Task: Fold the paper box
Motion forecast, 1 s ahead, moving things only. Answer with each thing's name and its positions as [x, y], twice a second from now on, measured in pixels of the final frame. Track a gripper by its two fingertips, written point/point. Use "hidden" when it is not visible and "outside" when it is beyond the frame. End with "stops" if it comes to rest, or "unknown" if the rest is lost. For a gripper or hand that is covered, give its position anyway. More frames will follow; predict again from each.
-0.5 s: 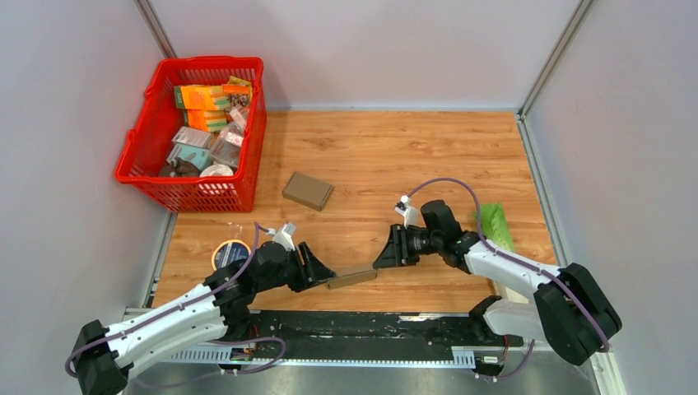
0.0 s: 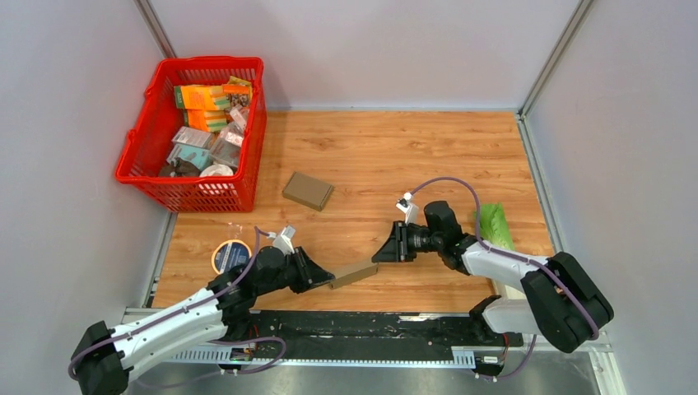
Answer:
brown cardboard box: [353, 274] [358, 232] [358, 230]
robot's left gripper: [331, 278]/[332, 277] [336, 235]/[337, 235] [307, 233]/[323, 234]
robot's right gripper: [372, 259]/[374, 259] [380, 226]/[382, 226] [369, 234]/[389, 232]

